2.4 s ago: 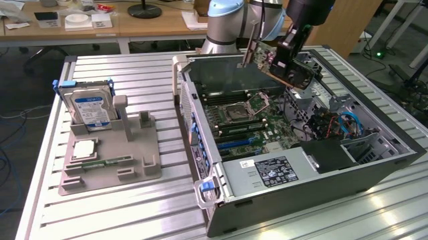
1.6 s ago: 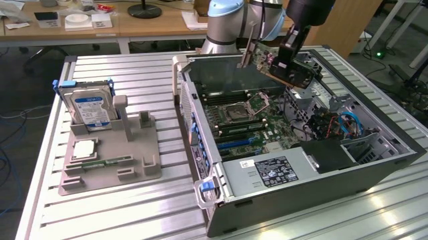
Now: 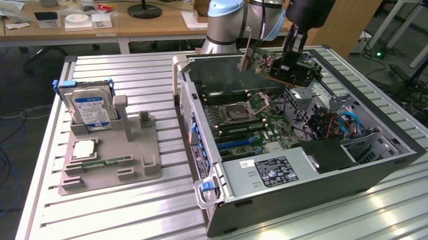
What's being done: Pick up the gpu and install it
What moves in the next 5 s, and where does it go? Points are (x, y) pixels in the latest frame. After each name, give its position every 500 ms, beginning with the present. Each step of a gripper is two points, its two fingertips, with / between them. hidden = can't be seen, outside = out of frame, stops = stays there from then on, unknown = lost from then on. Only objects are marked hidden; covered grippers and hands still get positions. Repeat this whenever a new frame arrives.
green graphics card: (278, 66) (278, 66) (277, 67) (277, 68) (277, 70) (276, 71) (276, 72) (275, 74) (274, 75) stops
gripper: (282, 71)/(281, 76) (281, 71)/(281, 76) (281, 71)/(280, 76) (281, 72)/(281, 77) (280, 73)/(281, 78) (280, 75)/(281, 80) (279, 76)/(281, 82) (278, 77)/(280, 82) (277, 78)/(279, 84) stops

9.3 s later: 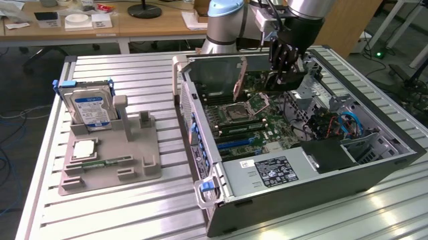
green graphics card: (270, 81) (269, 83) (268, 85) (267, 88) (266, 90) (264, 93) (263, 96) (261, 99) (258, 101) (257, 103) (256, 104)
gripper: (272, 84)/(275, 89) (272, 86)/(275, 91) (271, 88)/(274, 93) (271, 90)/(273, 95) (270, 92)/(273, 97) (270, 95)/(272, 101) (266, 97)/(269, 103) (265, 100)/(268, 105) (261, 102)/(264, 107) (261, 103)/(264, 109) (259, 105)/(262, 110)

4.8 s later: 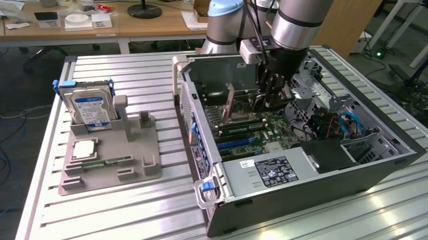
green graphics card: (257, 103) (254, 105) (251, 107) (248, 109) (247, 111) (245, 113) (243, 114) (242, 116) (241, 118) (241, 120) (240, 121)
gripper: (261, 104)/(264, 110) (257, 106)/(260, 112) (257, 108)/(260, 114) (253, 110)/(256, 116) (252, 112)/(255, 118) (251, 113)/(254, 119) (250, 116)/(252, 122) (249, 118)/(252, 123) (247, 120)/(249, 125) (247, 122)/(249, 128) (246, 123)/(248, 129)

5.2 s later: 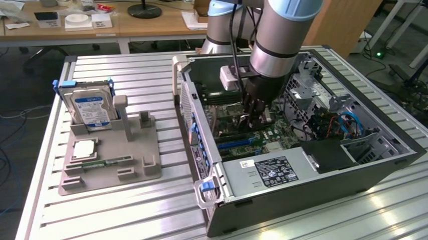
green graphics card: (239, 122) (239, 123) (238, 125) (237, 127) (236, 128) (235, 129) (234, 130) (234, 131) stops
gripper: (246, 124)/(248, 130) (245, 125)/(248, 131) (245, 126)/(247, 132) (243, 127)/(246, 133) (241, 130)/(244, 136) (240, 131)/(242, 137) stops

